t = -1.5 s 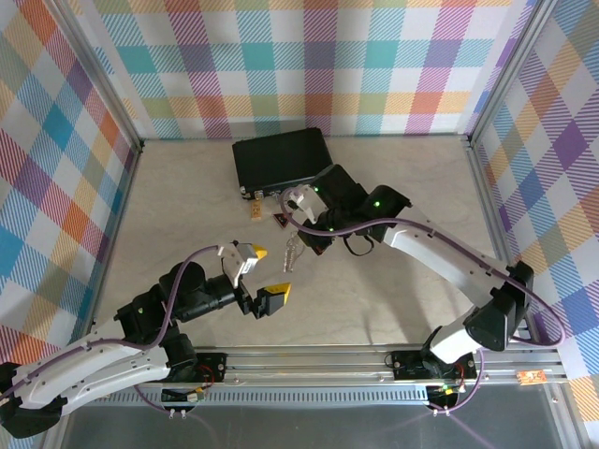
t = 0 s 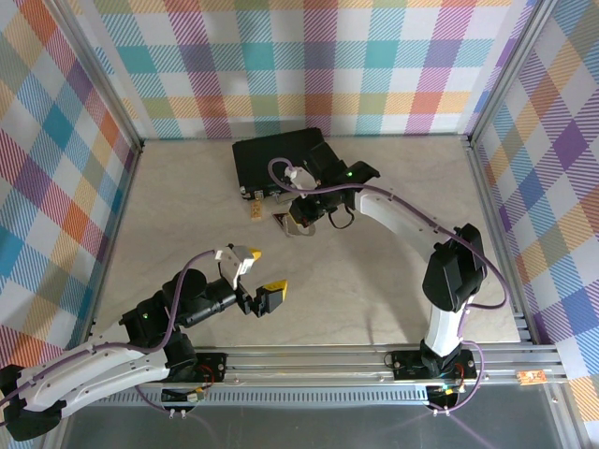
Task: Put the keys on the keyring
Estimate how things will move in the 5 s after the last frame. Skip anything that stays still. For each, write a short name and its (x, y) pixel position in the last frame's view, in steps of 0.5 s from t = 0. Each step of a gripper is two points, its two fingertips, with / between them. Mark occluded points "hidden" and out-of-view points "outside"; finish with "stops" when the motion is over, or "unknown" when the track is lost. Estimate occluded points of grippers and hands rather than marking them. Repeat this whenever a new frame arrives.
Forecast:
large metal keyring with keys: (299, 224) (296, 238) (294, 249) (297, 257) (301, 265) (304, 268) (306, 270) stops
robot's left gripper: (262, 255)/(286, 281) (263, 255)/(288, 281) (265, 255)/(289, 281) (265, 256)/(289, 282) (267, 256)/(291, 281) (268, 256)/(292, 281) (270, 256)/(293, 281) (270, 255)/(294, 281) (268, 255)/(293, 280) (237, 237)/(272, 252) (203, 228)/(243, 232)
robot's right gripper: (295, 216)/(295, 216) (301, 228)/(301, 228) (306, 250)/(306, 250) (311, 269)/(311, 269) (319, 289)/(319, 289) (323, 296)/(323, 296) (329, 297)/(329, 297) (332, 297)/(336, 296) (331, 284)/(346, 279) (369, 252)/(403, 242) (402, 239)/(441, 241)

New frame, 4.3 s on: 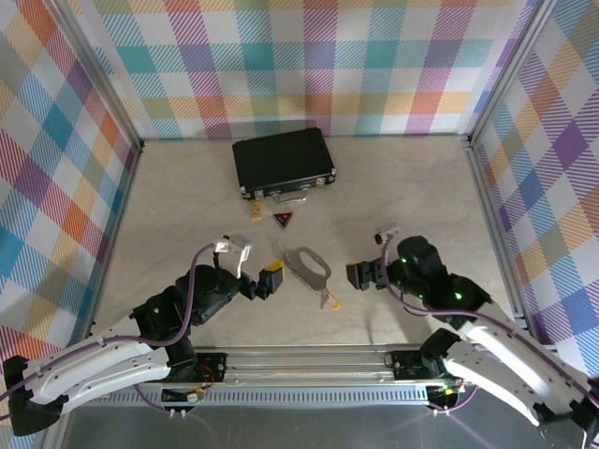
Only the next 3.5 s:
robot's left gripper: (249, 243)/(280, 261) (217, 229)/(256, 237) (190, 232)/(229, 231) (180, 236)/(217, 230) (174, 239)/(209, 232) (172, 234)/(206, 226) (175, 228)/(208, 220) (181, 221)/(214, 215)
robot's right gripper: (350, 265)/(379, 252) (389, 246)/(426, 243) (415, 241)/(453, 247) (418, 242)/(455, 248) (419, 241)/(455, 248) (416, 237)/(450, 244) (406, 220)/(439, 224) (403, 219)/(435, 222)

